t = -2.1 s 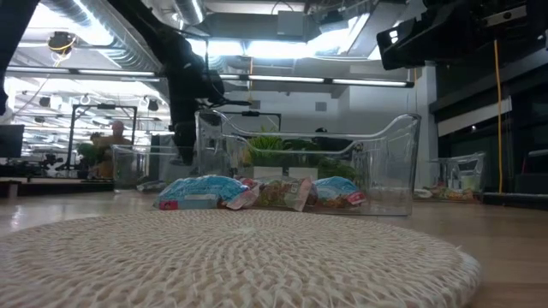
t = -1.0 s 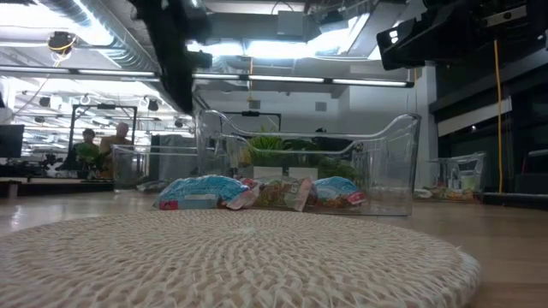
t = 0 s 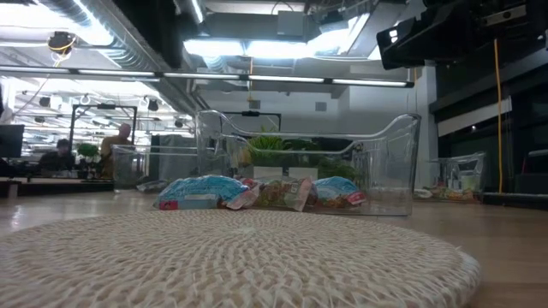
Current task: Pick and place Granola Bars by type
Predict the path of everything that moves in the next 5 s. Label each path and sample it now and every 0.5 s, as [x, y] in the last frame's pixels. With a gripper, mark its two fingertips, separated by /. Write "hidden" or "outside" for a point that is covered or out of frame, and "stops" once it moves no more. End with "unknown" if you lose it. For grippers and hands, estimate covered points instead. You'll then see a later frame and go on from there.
blue granola bar packet: [206, 192] [206, 192] [206, 192] [206, 192] [208, 192] [211, 166] [209, 99] [207, 33] [254, 8] [287, 41] [305, 106]
robot's left gripper: [177, 68]/[162, 54] [174, 106]/[155, 96] [158, 140]/[144, 130] [168, 170]/[155, 163] [179, 199]/[164, 196] [181, 203]/[172, 203] [162, 168]/[161, 167] [164, 25]/[163, 24] [217, 8]/[216, 7] [254, 40]/[254, 39] [275, 108]/[275, 107]

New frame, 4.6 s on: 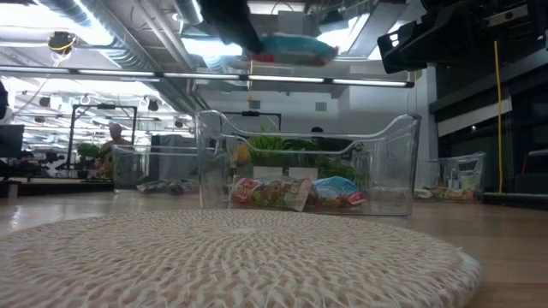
blue granola bar packet: [292, 50] [308, 120] [312, 158] [312, 176] [313, 183] stops
robot's left gripper: [258, 51]/[257, 51] [281, 117]/[280, 117] [281, 147]/[280, 147] [275, 134]/[271, 132] [247, 5]/outside [176, 18]/[176, 18] [157, 65]/[157, 65] [143, 75]/[143, 75] [145, 91]/[144, 90] stops
robot's right gripper: [395, 67]/[382, 71] [397, 70]/[384, 73] [395, 73]/[382, 76] [392, 74]/[380, 77] [364, 45]/[358, 47] [421, 45]/[421, 45] [434, 79]/[433, 79] [434, 79]/[433, 79] [432, 88]/[431, 88] [436, 85]/[435, 85] [452, 71]/[451, 72]

